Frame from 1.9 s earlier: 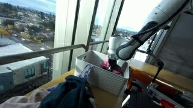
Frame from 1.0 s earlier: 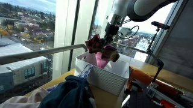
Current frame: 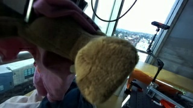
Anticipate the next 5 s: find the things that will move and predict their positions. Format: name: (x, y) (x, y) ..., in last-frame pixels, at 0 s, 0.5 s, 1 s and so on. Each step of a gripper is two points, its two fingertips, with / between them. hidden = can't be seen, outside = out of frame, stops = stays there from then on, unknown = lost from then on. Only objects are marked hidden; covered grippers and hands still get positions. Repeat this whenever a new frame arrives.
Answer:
pink cloth: (51, 45) (42, 68) (37, 93) (37, 103) (42, 102) (49, 99) (57, 97) (66, 95) stops
brown plush animal: (68, 51) (50, 77) hidden hidden hidden hidden hidden hidden hidden hidden hidden
purple patterned cloth: hidden (75, 78) hidden (75, 78) hidden hidden hidden (75, 78) (77, 75) stops
dark teal garment: (69, 94) (69, 94) (70, 96) hidden hidden hidden hidden (78, 85) stops
pale beige garment: (26, 101) (24, 102) hidden (21, 103) (21, 103) (21, 103) (22, 102) stops
gripper: (52, 37)/(52, 37) (43, 66)/(43, 66) (48, 95)/(48, 95) outside outside outside outside (86, 81)/(77, 93) (94, 60)/(88, 65) (98, 52)/(93, 56) (96, 51)/(92, 54)

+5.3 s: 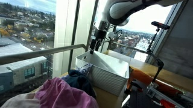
red plush radish with green leaves: hidden hidden hidden hidden hidden hidden hidden hidden hidden (81, 52) (76, 58)
purple patterned cloth: (78, 74) (78, 74) (78, 74) (78, 74) (78, 74) (78, 74) (78, 74) (78, 74) (76, 73) (74, 70) (70, 72)
gripper: (96, 51)/(92, 54) (95, 51)/(91, 54) (90, 54)/(85, 58) (91, 58)/(87, 61) (96, 59)/(92, 62) (95, 66)/(90, 70) (95, 75)/(89, 79) (93, 78)/(89, 79) (90, 73)/(88, 74) (82, 52)/(81, 52) (74, 44)/(72, 44)

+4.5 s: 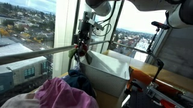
red plush radish with green leaves: (81, 52) (75, 58) (70, 64) (70, 72) (78, 84) (87, 95) (89, 95) (90, 91) (92, 91) stops
purple patterned cloth: (74, 70) (70, 72) (66, 75) (64, 77) (63, 80) (63, 82) stops
pale beige garment: (23, 102) (23, 102) (23, 102) (24, 101) (29, 100) (33, 100) stops
gripper: (82, 51)/(80, 51) (74, 44)/(72, 44) (68, 49)/(66, 50) (73, 69)/(71, 71) (82, 93)/(81, 95) (89, 98)/(88, 102) (94, 94)/(91, 104) (97, 80)/(95, 93) (95, 70)/(94, 83) (90, 64)/(89, 77) (80, 77)/(79, 96)

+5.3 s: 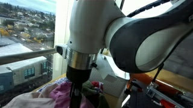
pink cloth: (69, 96) (71, 101) (73, 102) (74, 102) (74, 100) (76, 93) (81, 85) (89, 61) (97, 45) (101, 51) (103, 62)
red plush radish with green leaves: (92, 91) (91, 94) (91, 92) (91, 90) (91, 88) (94, 83) (98, 77) (98, 76) (95, 79) stops
purple patterned cloth: (64, 82) (61, 85) (60, 86) (60, 85) (60, 84) (63, 83) (65, 82) (70, 79) (72, 78) stops
pale beige garment: (34, 99) (34, 100) (34, 100) (34, 99) (35, 98) (36, 97) (38, 97) stops
gripper: (74, 88)/outside (74, 102)/outside (72, 103)/outside (70, 105)/outside (71, 103)/(71, 104) (74, 87)/(74, 87) (81, 73)/(81, 73) (88, 53)/(88, 53) (100, 32)/(100, 32) (101, 53)/(101, 53) (102, 55)/(101, 57)

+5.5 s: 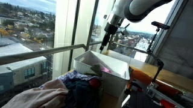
red plush radish with green leaves: (95, 79) (95, 81) (95, 82) (95, 84) (95, 85) (95, 83) (95, 76) (99, 51) (109, 20) (111, 24) (110, 40)
purple patterned cloth: (72, 78) (72, 78) (72, 78) (72, 79) (72, 79) (72, 78) (72, 77) (74, 69) (83, 54) (86, 54) (85, 60)
pale beige garment: (39, 97) (39, 97) (39, 97) (39, 97) (39, 97) (39, 97) (39, 97) (39, 97) (44, 93) (45, 92) (45, 92)
gripper: (102, 46)/(101, 50) (97, 66)/(96, 76) (96, 76)/(96, 88) (96, 77)/(96, 88) (95, 77)/(95, 85) (94, 77)/(94, 80) (93, 70)/(93, 72) (97, 45)/(97, 46) (108, 14)/(108, 14) (114, 8)/(114, 8) (110, 33)/(110, 33)

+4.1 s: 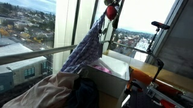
red plush radish with green leaves: (112, 12) (111, 28) (110, 44) (103, 69) hidden hidden hidden hidden hidden hidden hidden
purple patterned cloth: (86, 49) (85, 55) (85, 61) (78, 66) (78, 66) (78, 66) (78, 66) (78, 68) (78, 69) stops
pale beige garment: (45, 92) (45, 92) (45, 92) (45, 92) (45, 92) (45, 92) (45, 92) (44, 93) (47, 88) (53, 80) (59, 73)
gripper: (112, 7)/(112, 7) (113, 14)/(113, 14) (110, 38)/(109, 39) (109, 46)/(109, 48) (102, 45)/(102, 50) (85, 59)/(86, 71) (66, 66)/(67, 82) (65, 70)/(66, 84) (67, 73)/(68, 84) (68, 77)/(68, 80) (72, 57)/(72, 58)

